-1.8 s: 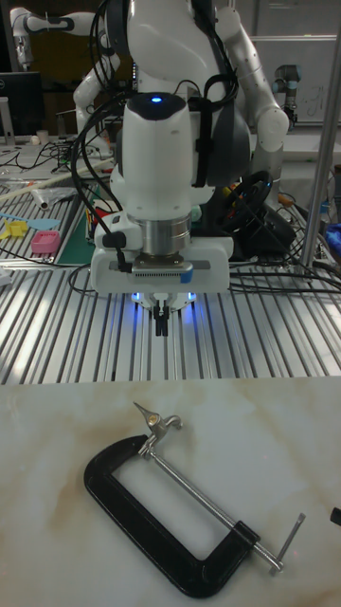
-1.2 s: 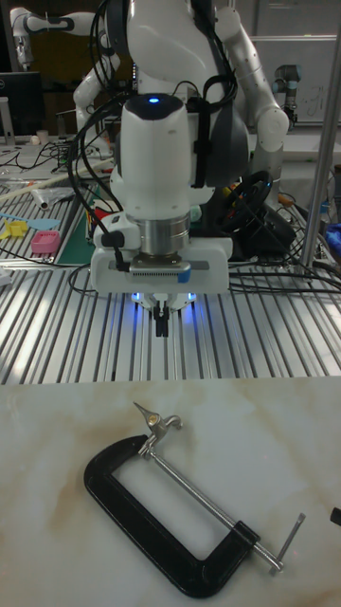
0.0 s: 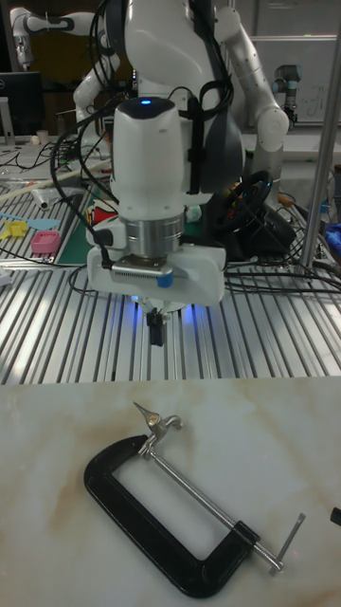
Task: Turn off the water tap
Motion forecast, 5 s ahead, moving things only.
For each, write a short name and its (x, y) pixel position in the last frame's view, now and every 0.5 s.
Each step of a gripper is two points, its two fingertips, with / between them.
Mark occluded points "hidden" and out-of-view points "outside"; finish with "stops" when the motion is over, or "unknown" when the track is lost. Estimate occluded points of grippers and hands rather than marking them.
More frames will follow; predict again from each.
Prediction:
robot gripper: (154, 344)/(160, 345) (146, 353)/(152, 354) (138, 361)/(144, 363) (134, 365)/(141, 366) (135, 364)/(141, 366) (135, 367)/(140, 369) (134, 373)/(140, 375) (133, 379)/(139, 380) (128, 389)/(134, 392) (125, 408)/(130, 410) (122, 418)/(128, 420)

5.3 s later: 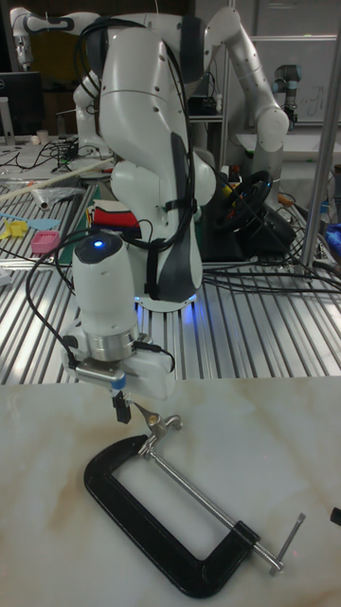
silver tap handle: (148, 414) (148, 414) (148, 414) (148, 414) (148, 414) (148, 414) (148, 414) (149, 414) (150, 413) (151, 412) (154, 411)
robot gripper: (121, 421)/(127, 423) (122, 421)/(127, 423) (122, 420)/(128, 422) (121, 420)/(127, 422) (121, 419)/(127, 422) (121, 418)/(127, 420) (122, 416)/(128, 418) (125, 413)/(131, 415) (130, 410)/(136, 412) (135, 407)/(141, 409) (145, 403)/(150, 404)

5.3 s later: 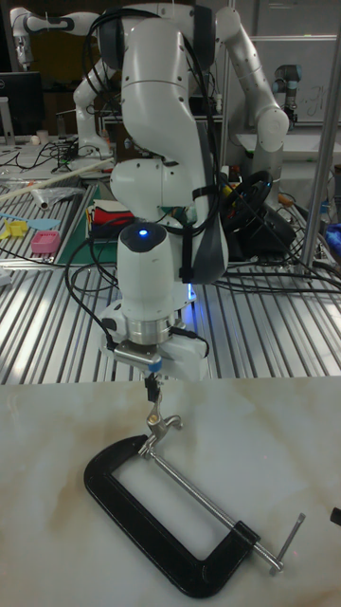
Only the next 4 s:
robot gripper: (151, 400)/(156, 402) (156, 398)/(161, 399) (159, 398)/(164, 400) (161, 400)/(166, 402) (162, 401)/(167, 403) (162, 401)/(167, 404) (163, 401)/(167, 403) stops

